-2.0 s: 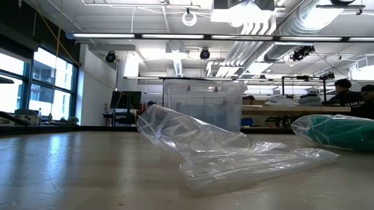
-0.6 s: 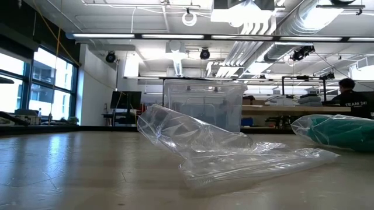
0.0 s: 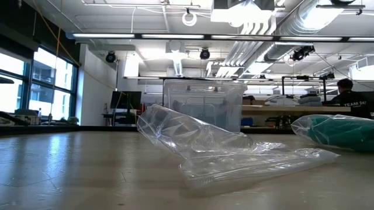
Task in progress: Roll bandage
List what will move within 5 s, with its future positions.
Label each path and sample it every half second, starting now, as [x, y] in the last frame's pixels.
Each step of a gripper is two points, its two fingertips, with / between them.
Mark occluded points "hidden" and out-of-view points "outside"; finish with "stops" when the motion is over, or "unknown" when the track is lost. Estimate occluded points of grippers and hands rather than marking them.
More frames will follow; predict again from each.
green bandage roll: hidden [219, 140] [211, 145] [189, 156] [177, 160] [182, 159] [199, 129] [190, 31] [190, 25] [190, 20] [189, 17]
empty clear plastic wrapper: [225, 151] [226, 153] [227, 155] [229, 151] [230, 149] [231, 149] [235, 148] stops
robot's left gripper: outside outside outside [66, 45]/outside [81, 91]/outside [155, 123]/[98, 163] [144, 132]/[104, 144] outside outside outside outside

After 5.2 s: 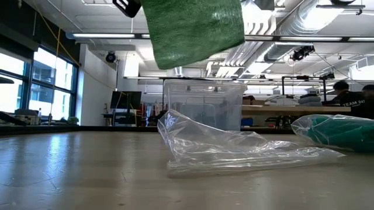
green bandage roll: [188, 17] [173, 13] [167, 16] [138, 26] [137, 29] [140, 30] [137, 33] [133, 36] hidden hidden hidden
robot's left gripper: outside outside [155, 6]/[153, 2] [128, 2]/outside outside outside outside outside outside outside outside

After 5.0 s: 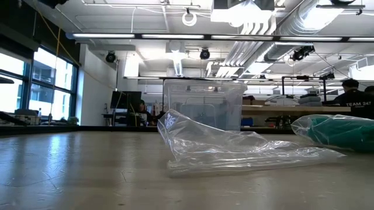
green bandage roll: hidden hidden hidden [196, 10] hidden hidden [114, 57] [119, 73] [126, 94] [134, 104] [142, 107]
robot's left gripper: outside outside outside outside outside outside outside [171, 30]/[171, 30] [155, 41]/[155, 41] outside [165, 54]/[169, 49]
robot's right gripper: outside outside outside outside outside outside outside [258, 60]/[258, 60] [252, 76]/[252, 76] [259, 71]/[259, 71] [257, 74]/[257, 74]

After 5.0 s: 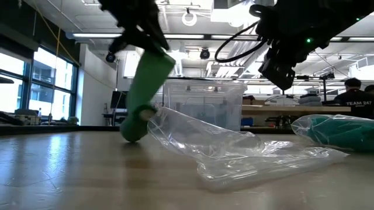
green bandage roll: [142, 107] [187, 125] [196, 129] [196, 130] [196, 130] [196, 130] [195, 130] [193, 131] [196, 133] [198, 134] [199, 134]
robot's left gripper: [165, 54]/[169, 49] [199, 69]/[205, 57] [177, 91]/[183, 81] [172, 111]/[179, 108] [199, 114]/[204, 112] [189, 133]/[191, 132] [190, 129]/[189, 127] [192, 121]/[192, 113] [189, 84]/[184, 73] [195, 97]/[190, 98] [195, 129]/[190, 129]
robot's right gripper: [257, 74]/[257, 74] [257, 86]/[257, 86] [248, 123]/[248, 123] [214, 115]/[216, 117] [212, 130]/[218, 131] [240, 149]/[244, 148] [267, 132]/[271, 130] [220, 127]/[223, 127] [224, 118]/[227, 118] [218, 144]/[221, 145] [221, 151]/[224, 151]

